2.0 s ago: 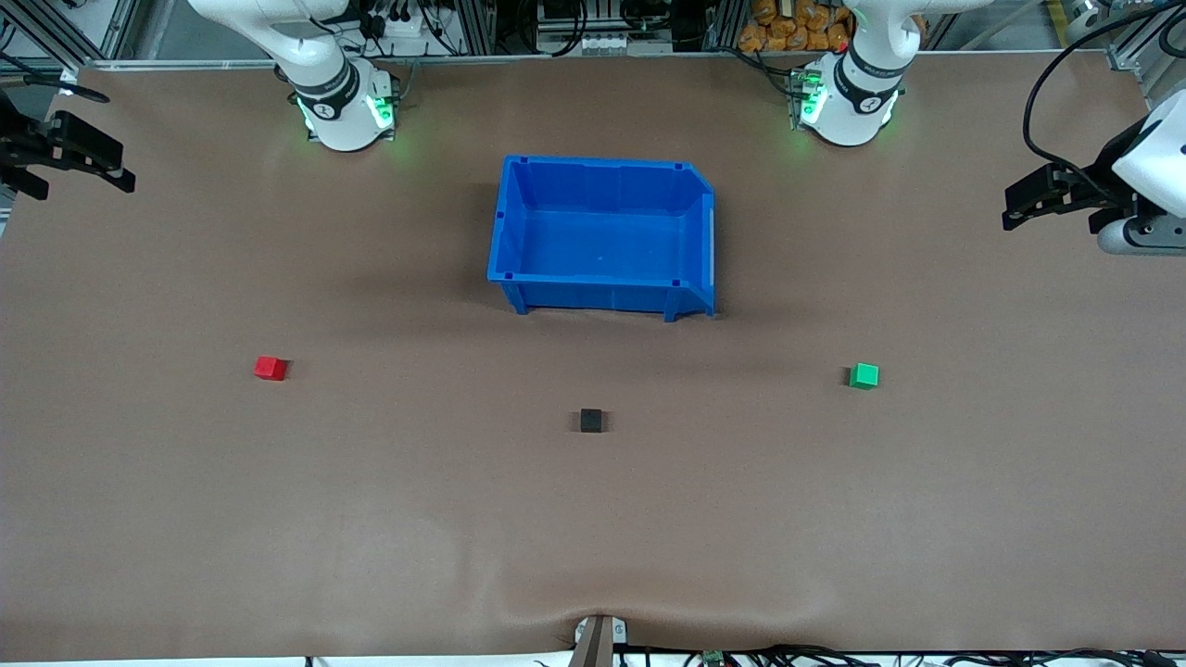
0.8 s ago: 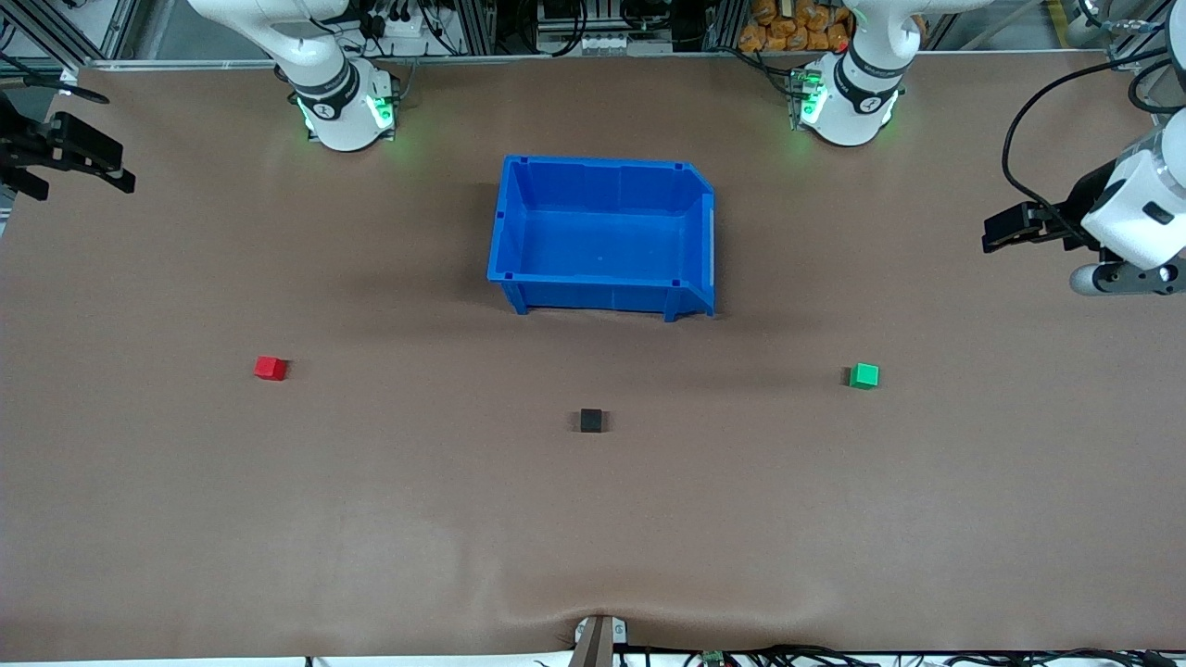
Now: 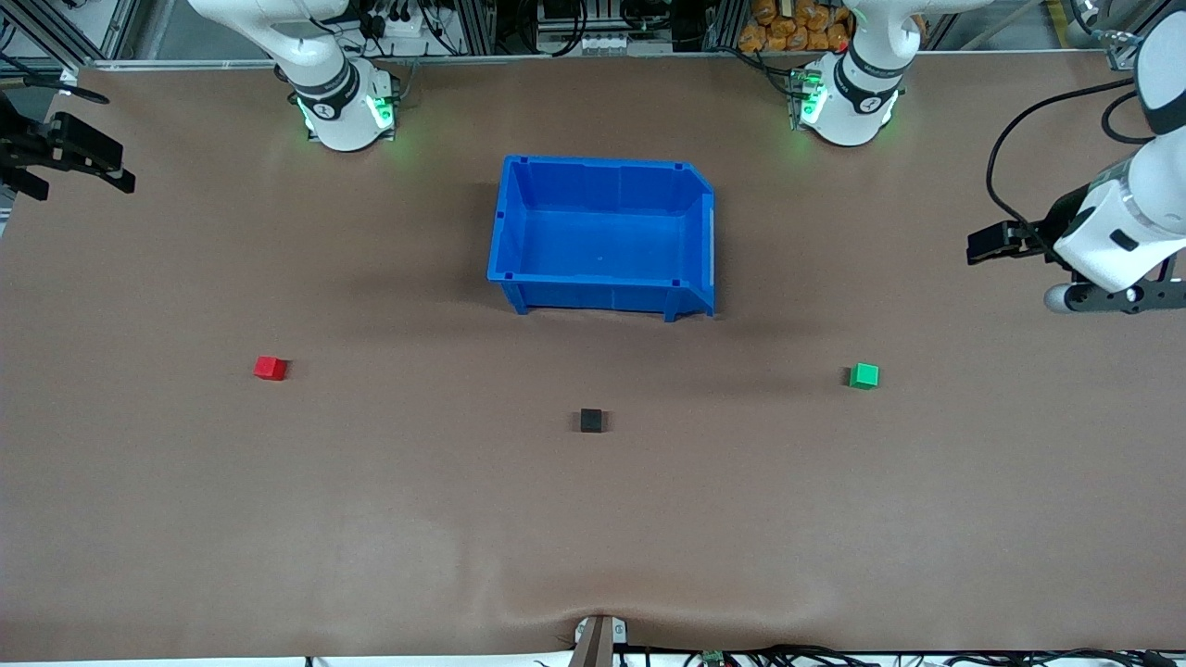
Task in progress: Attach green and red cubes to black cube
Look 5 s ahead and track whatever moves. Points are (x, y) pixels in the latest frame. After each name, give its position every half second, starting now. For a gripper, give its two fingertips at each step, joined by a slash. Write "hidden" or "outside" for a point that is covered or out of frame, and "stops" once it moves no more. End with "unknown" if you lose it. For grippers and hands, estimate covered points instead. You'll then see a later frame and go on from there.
red cube: (271, 369) (271, 369) (271, 369) (271, 369) (271, 369) (271, 369) (271, 369) (271, 369) (340, 385) (432, 406) (524, 428)
robot's left gripper: (976, 262)/(1049, 259) (941, 299)/(1007, 295) (901, 342)/(959, 340) (878, 370)/(931, 367) (860, 380)/(911, 378) (851, 379)/(900, 379) (845, 390)/(893, 390) (841, 389)/(889, 389) (846, 388)/(880, 388) (848, 387)/(877, 387) (853, 380)/(873, 377)
robot's right gripper: (51, 193)/(130, 186) (50, 196)/(129, 189) (51, 200)/(130, 193) (58, 220)/(134, 216) (120, 312)/(181, 314) (204, 367)/(254, 372) (232, 374)/(273, 380) (260, 370)/(281, 373) (317, 387)/(329, 401) (451, 417)/(454, 438) (527, 418)/(527, 439)

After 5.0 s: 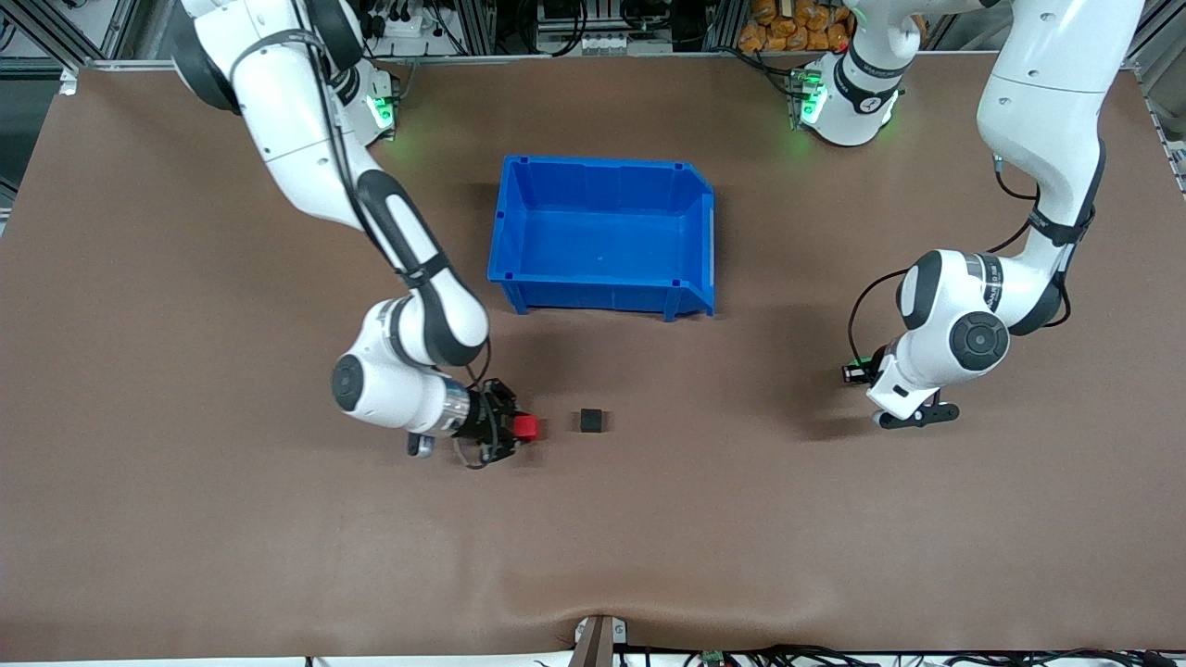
red cube: (524, 428) (548, 424) (568, 421) stops
green cube: (862, 374) (847, 394) (804, 416) (737, 420) (680, 423) (642, 425) (620, 421) stops
robot's left gripper: (853, 380)/(873, 377) (845, 407)/(862, 395) (803, 431)/(812, 412) (743, 435)/(744, 414) (677, 433)/(676, 412) (638, 440)/(636, 419) (621, 431)/(620, 411) (619, 430)/(618, 410) (614, 427)/(614, 408) (615, 446)/(619, 402) (670, 468)/(683, 419)
robot's right gripper: (527, 418)/(527, 439) (550, 416)/(549, 437) (566, 412)/(565, 434) (528, 423)/(527, 472) (381, 415)/(397, 465) (183, 343)/(234, 376) (58, 243)/(133, 244) (45, 219)/(123, 220) (25, 210)/(107, 211) stops

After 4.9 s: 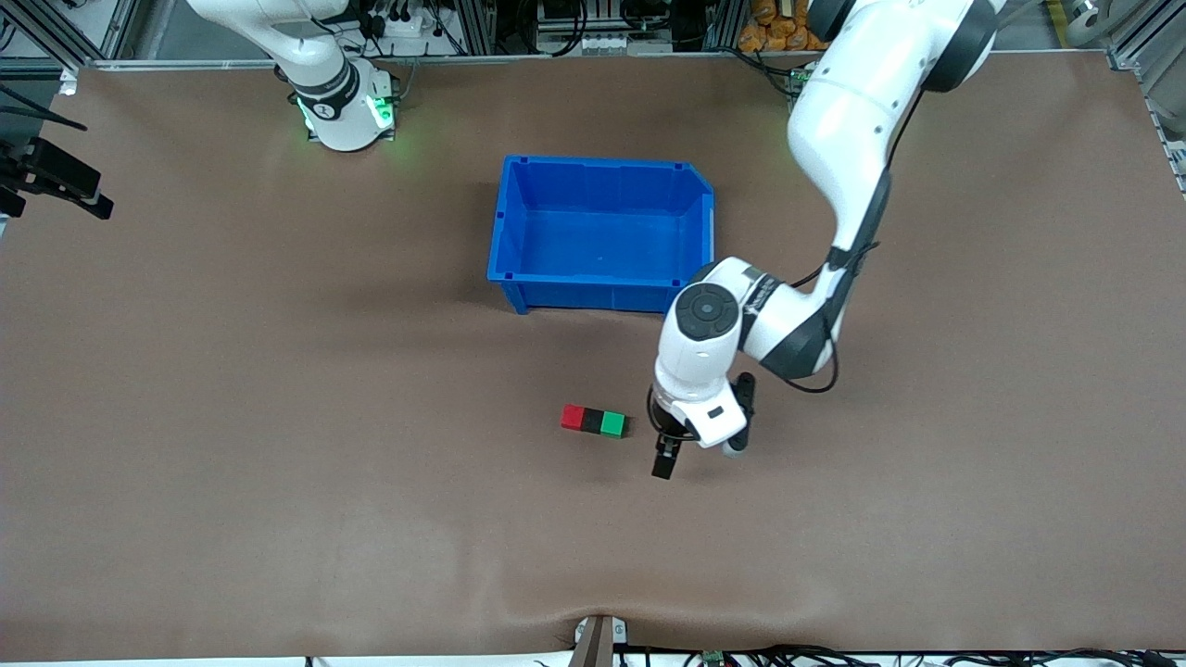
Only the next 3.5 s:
robot's left gripper: (662, 468)/(672, 420) (752, 468)/(775, 417) (846, 432)/(883, 387) (912, 397)/(967, 368) (959, 361)/(1031, 348) (1004, 279)/(1087, 278) (1027, 218)/(1114, 223) (1021, 208)/(1103, 214)

